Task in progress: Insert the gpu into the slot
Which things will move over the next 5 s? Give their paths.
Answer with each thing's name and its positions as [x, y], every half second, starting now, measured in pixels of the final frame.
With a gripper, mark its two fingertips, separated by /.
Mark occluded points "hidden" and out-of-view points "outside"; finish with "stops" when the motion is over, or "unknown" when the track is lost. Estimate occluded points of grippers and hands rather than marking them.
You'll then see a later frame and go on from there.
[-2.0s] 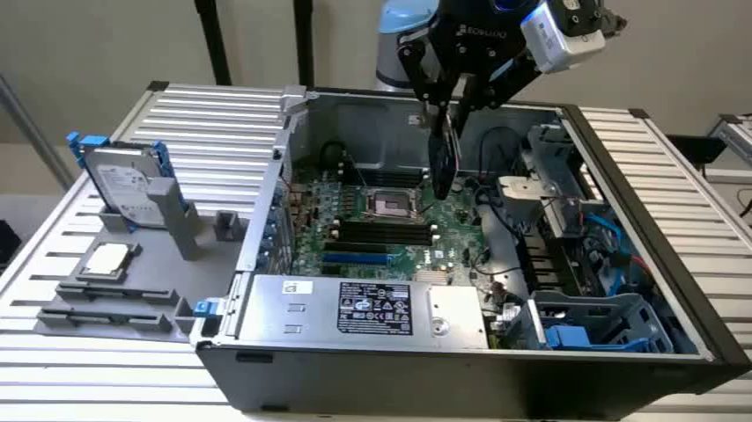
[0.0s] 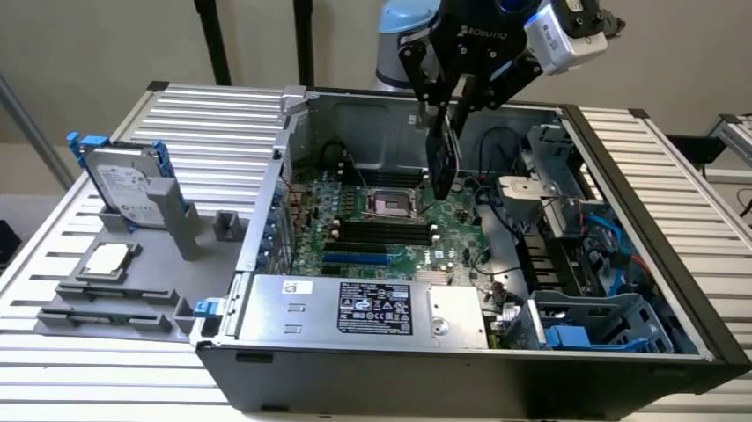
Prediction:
graphics card with black cooler: [439, 148] [438, 148] [438, 148] [437, 149] [436, 150] [435, 151] [435, 153] [433, 155] [432, 157] stops
gripper: [449, 131]/[434, 130] [448, 132]/[433, 132] [447, 133]/[433, 133] [446, 134]/[432, 135] [446, 136]/[433, 138] [445, 137]/[433, 140] [446, 139]/[435, 143] [446, 142]/[436, 147] [446, 145]/[436, 151] [445, 148]/[437, 154] [444, 151]/[437, 158]

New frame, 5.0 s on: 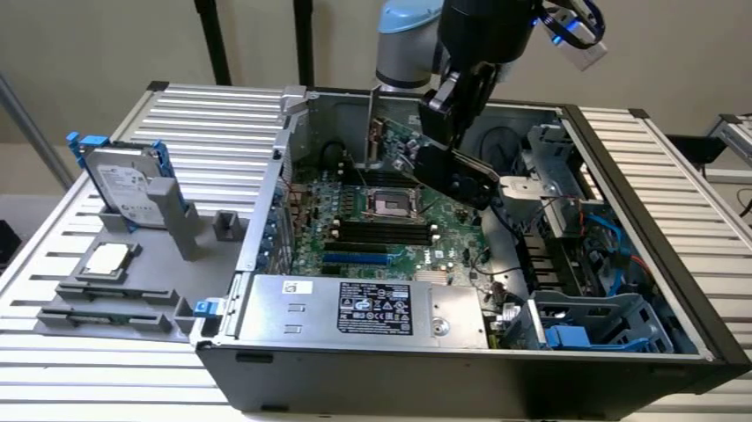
graphics card with black cooler: [430, 161] [428, 162] [427, 164] [425, 165] [423, 167] [421, 168] [418, 169] [415, 172] [412, 175] [409, 178] [401, 182]
gripper: [444, 151]/[437, 158] [443, 153]/[437, 160] [440, 153]/[436, 161] [438, 153]/[435, 162] [436, 154]/[434, 163] [434, 154]/[432, 164] [431, 156]/[431, 165] [428, 157]/[430, 167] [426, 160]/[428, 170] [422, 162]/[424, 172] [413, 165]/[415, 175]

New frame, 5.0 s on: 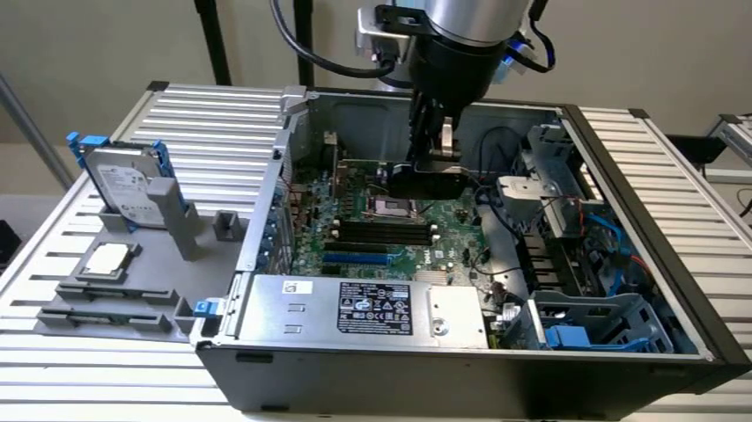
graphics card with black cooler: [401, 182] [394, 186] [386, 193] [381, 200] [376, 207] [371, 215] [364, 221] [362, 224] [360, 226] stops
gripper: [413, 165]/[415, 175] [403, 171]/[404, 181] [397, 177]/[398, 187] [393, 183]/[394, 193] [389, 194]/[390, 204] [383, 201]/[384, 211] [378, 206]/[378, 216] [375, 211]/[375, 222] [374, 213]/[374, 223] stops

